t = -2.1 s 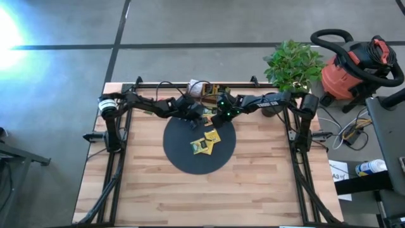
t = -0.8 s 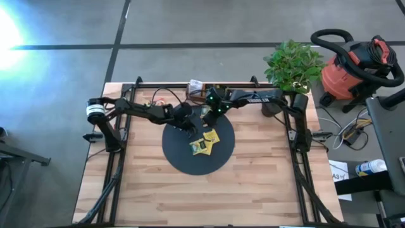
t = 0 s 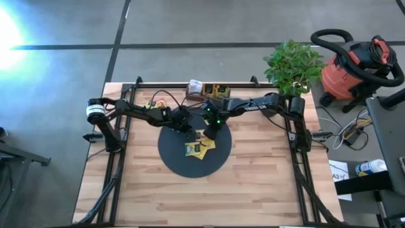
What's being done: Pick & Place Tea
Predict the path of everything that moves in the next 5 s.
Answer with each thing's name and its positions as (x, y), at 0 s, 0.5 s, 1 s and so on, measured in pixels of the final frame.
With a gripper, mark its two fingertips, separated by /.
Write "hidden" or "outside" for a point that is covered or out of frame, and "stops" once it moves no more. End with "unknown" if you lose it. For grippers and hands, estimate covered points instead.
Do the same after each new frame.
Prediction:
orange tea packet: (202, 136) (203, 141) (202, 141) (201, 139) (199, 138) (197, 139) (195, 140) stops
yellow tea packet: (208, 142) (210, 147) (209, 148) (209, 147) (208, 145) (207, 146) (207, 146) (206, 147) (206, 147) (206, 152) (206, 151)
robot's left gripper: (192, 129)/(195, 132) (194, 134)/(196, 136) (195, 132)/(198, 134) (194, 139)/(196, 141) (193, 142)/(195, 144) (190, 144)/(193, 146) (184, 139)/(187, 140) (183, 143)/(186, 143) (184, 136)/(187, 136) (190, 136)/(193, 137) (191, 137)/(193, 138)
robot's right gripper: (206, 136)/(207, 134) (204, 134)/(206, 132) (206, 140)/(207, 138) (204, 136)/(205, 135) (206, 139)/(207, 137) (201, 145)/(201, 143) (200, 145)/(200, 143) (199, 146)/(199, 145) stops

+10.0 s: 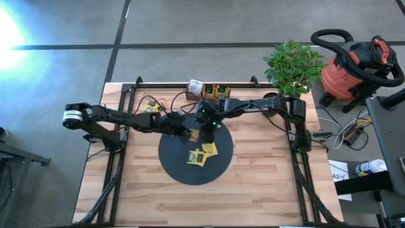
orange tea packet: (194, 135) (195, 133) (196, 132) (197, 130) (198, 129) (199, 128) (199, 127) (196, 115) (192, 97) (190, 94) (187, 94)
robot's left gripper: (190, 131)/(190, 131) (193, 128)/(193, 128) (192, 128)/(192, 128) (196, 125)/(196, 125) (196, 125)/(196, 125) (199, 122)/(199, 122) (197, 117)/(197, 119) (188, 113)/(190, 116) (182, 105)/(184, 106) (181, 99)/(182, 100) (180, 96)/(180, 98)
robot's right gripper: (199, 135)/(200, 133) (197, 129)/(197, 126) (199, 127)/(199, 124) (197, 130)/(197, 125) (198, 130)/(198, 127) (199, 127)/(199, 127) (199, 126)/(199, 126) (200, 118)/(200, 118) (192, 99)/(192, 99) (190, 89)/(190, 89) (187, 92)/(187, 92)

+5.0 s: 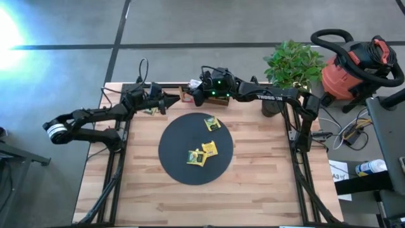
orange tea packet: (187, 94) (185, 97) (184, 98) (184, 99) (186, 101) (198, 98) (202, 97) (203, 97) (203, 95) stops
robot's left gripper: (180, 96)/(180, 98) (180, 97)/(181, 99) (182, 97)/(182, 99) (183, 99)/(183, 100) (184, 103)/(184, 103) (196, 98)/(197, 98) (200, 99)/(200, 99) (201, 98)/(201, 98) (198, 97)/(199, 100) (189, 103)/(190, 107) (180, 106)/(181, 110)
robot's right gripper: (187, 92)/(187, 92) (186, 95)/(186, 95) (184, 95)/(184, 95) (185, 97)/(186, 96) (190, 103)/(192, 97) (200, 98)/(202, 92) (203, 98)/(205, 92) (204, 97)/(204, 97) (206, 91)/(206, 91) (204, 93)/(204, 93) (206, 86)/(206, 86)

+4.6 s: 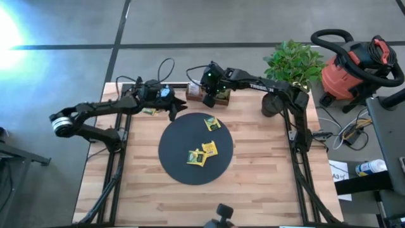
robot's left gripper: (187, 103)/(188, 107) (179, 107)/(181, 111) (178, 109)/(180, 112) (178, 108)/(180, 111) (177, 107)/(179, 110) (182, 94)/(184, 97) (192, 93)/(194, 96) (189, 88)/(192, 90) (192, 93)/(195, 96) (188, 98)/(191, 101) (188, 98)/(192, 101)
robot's right gripper: (205, 92)/(205, 92) (208, 86)/(208, 86) (208, 91)/(208, 91) (211, 94)/(211, 94) (211, 92)/(211, 92) (203, 95)/(203, 95) (201, 100)/(201, 100) (203, 101)/(203, 101) (198, 99)/(198, 99) (206, 93)/(206, 93) (211, 95)/(211, 95)

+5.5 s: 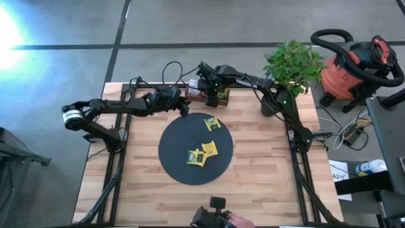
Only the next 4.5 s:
red and orange tea packet: hidden hidden hidden (159, 104) (161, 106) (163, 110) (163, 115) (165, 115) (169, 117) (173, 119)
robot's left gripper: (188, 98)/(191, 101) (182, 100)/(186, 103) (163, 103)/(167, 106) (156, 98)/(160, 100) (160, 97)/(164, 99) (169, 107)/(173, 108) (168, 104)/(172, 105) (162, 113)/(166, 113) (171, 116)/(175, 118) (166, 111)/(170, 113)
robot's right gripper: (209, 94)/(209, 94) (208, 96)/(209, 91) (202, 89)/(204, 83) (189, 103)/(190, 97) (185, 112)/(187, 106) (186, 112)/(187, 107) (186, 110)/(188, 105) (186, 112)/(188, 107) (186, 113)/(187, 109) (189, 114)/(191, 110)

